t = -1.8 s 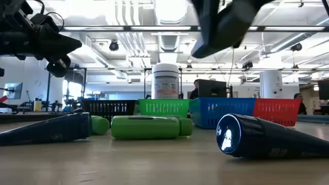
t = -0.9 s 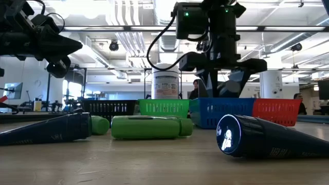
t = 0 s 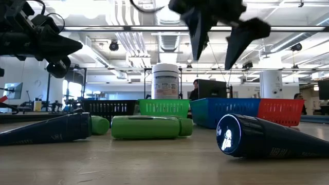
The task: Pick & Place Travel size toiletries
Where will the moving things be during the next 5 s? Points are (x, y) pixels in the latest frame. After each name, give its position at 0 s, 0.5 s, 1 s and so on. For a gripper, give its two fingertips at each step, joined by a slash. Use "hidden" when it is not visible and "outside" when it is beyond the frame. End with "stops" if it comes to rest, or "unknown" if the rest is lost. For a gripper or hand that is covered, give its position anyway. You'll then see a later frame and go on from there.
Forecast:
robot's left gripper: (79, 49)/(78, 47) (82, 48)/(81, 46) (82, 38)/(82, 35) (45, 30)/(44, 27) (20, 60)/(19, 57) outside outside outside outside outside (61, 23)/(42, 7)
robot's right gripper: (198, 61)/(226, 69) (235, 22)/(259, 48) (263, 10)/(273, 40) (255, 13)/(269, 41) (253, 16)/(272, 43) (265, 24)/(277, 44) (276, 17)/(284, 42) outside/(317, 16) outside/(322, 13) outside/(321, 10) outside

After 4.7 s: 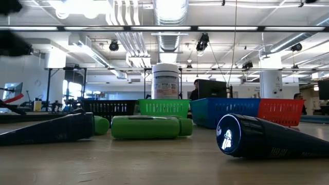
dark gray tube: hidden hidden hidden hidden hidden hidden (192, 24) (224, 73) (221, 96) (220, 100) (219, 104)
robot's left gripper: outside (99, 13)/(87, 2) outside outside outside outside (132, 13)/(126, 0) (84, 39)/(77, 15) (31, 67)/outside outside outside
robot's right gripper: outside/(311, 3) outside outside outside outside outside (211, 7)/(221, 14) (218, 72)/(228, 73) (219, 94)/(233, 95) (213, 90)/(235, 90) (220, 68)/(240, 67)

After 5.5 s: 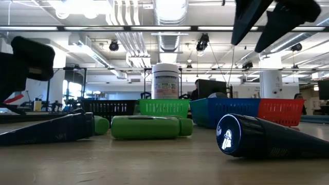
dark gray tube: hidden hidden hidden hidden hidden (182, 1) (174, 0) (203, 32) (236, 63) (232, 80) (233, 86)
robot's left gripper: outside outside (52, 42)/(12, 23) (122, 12)/outside (143, 9)/outside (148, 4)/outside (148, 6)/outside (127, 21)/outside (113, 23)/(105, 2) (108, 29)/(98, 10) (83, 58)/(52, 44)
robot's right gripper: (235, 45)/(256, 52) (247, 27)/(269, 45) outside/(218, 4) outside outside/(171, 1) outside/(167, 6) outside/(162, 2) (195, 18)/(211, 32) (233, 62)/(249, 65) (229, 86)/(247, 89) (221, 88)/(246, 93)

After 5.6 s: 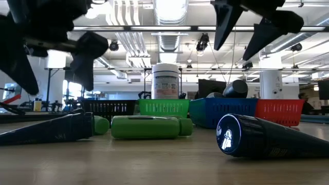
small green bottle: (83, 125) (82, 125) (82, 125) (87, 93) (100, 76) hidden hidden hidden hidden hidden hidden
robot's left gripper: (94, 85)/(44, 85) (106, 110)/(79, 116) (95, 126)/(68, 132) (88, 109)/(75, 111) (105, 68)/(111, 61) (112, 95)/(122, 89) (110, 95)/(125, 86) (95, 63)/(90, 45) (79, 78)/(53, 55) (132, 97)/(123, 93) (145, 125)/(142, 126)
robot's right gripper: (217, 51)/(243, 61) (219, 49)/(245, 60) (219, 49)/(247, 60) (222, 50)/(246, 59) (221, 49)/(244, 58) (218, 47)/(243, 58) (219, 46)/(246, 57) (224, 45)/(248, 56) (224, 45)/(250, 57) (237, 40)/(261, 53) (250, 40)/(274, 52)

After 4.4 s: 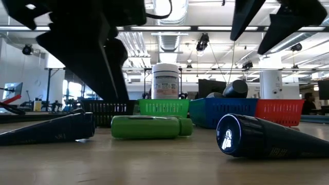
small green bottle: (152, 127) (151, 127) (146, 103) (127, 51) (108, 89) (105, 100) hidden hidden hidden hidden hidden
small green bottle: (169, 124) (169, 124) (169, 124) (169, 124) (169, 124) (169, 124) (169, 124) (169, 124) (168, 124) (162, 124) (151, 106)
robot's left gripper: (129, 97)/(120, 91) (144, 126)/(142, 127) (141, 120)/(138, 120) (121, 50)/(131, 40) (106, 89)/(118, 83) (108, 85)/(123, 77) (140, 64)/(154, 45) (172, 67)/(151, 74) (181, 90)/(160, 96) (173, 115)/(151, 122) (155, 119)/(140, 122)
robot's right gripper: (234, 41)/(258, 54) (249, 40)/(274, 53) (255, 40)/(276, 50) (263, 32)/(284, 41) (262, 31)/(285, 41) (261, 30)/(285, 42) (254, 26)/(277, 42) (282, 16)/(302, 34) (285, 15)/(315, 35) (285, 14)/(314, 33) (287, 15)/(314, 32)

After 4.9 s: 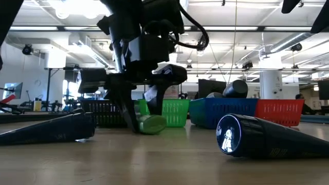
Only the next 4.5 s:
small green bottle: (150, 124) (155, 57) (138, 78) (121, 99) hidden hidden hidden hidden hidden hidden
navy blue tube: (48, 130) (48, 130) (48, 130) (48, 130) (48, 130) (48, 130) (52, 130) (62, 129) (125, 81) (158, 80)
robot's left gripper: (161, 121)/(142, 126) (164, 57)/(166, 52) (120, 91)/(130, 87) (124, 97)/(136, 89) (128, 57)/(134, 35) (68, 83)/(44, 70) (68, 133)/(41, 138) (83, 131)/(69, 134) (138, 83)/(140, 79) (165, 72)/(170, 68)
robot's right gripper: (286, 15)/(314, 32) (286, 16)/(315, 33) (283, 21)/(317, 36) (284, 23)/(314, 35) (286, 23)/(317, 35) (290, 24)/(321, 36) (299, 25)/outside (300, 25)/outside (298, 25)/outside (297, 26)/(328, 36)

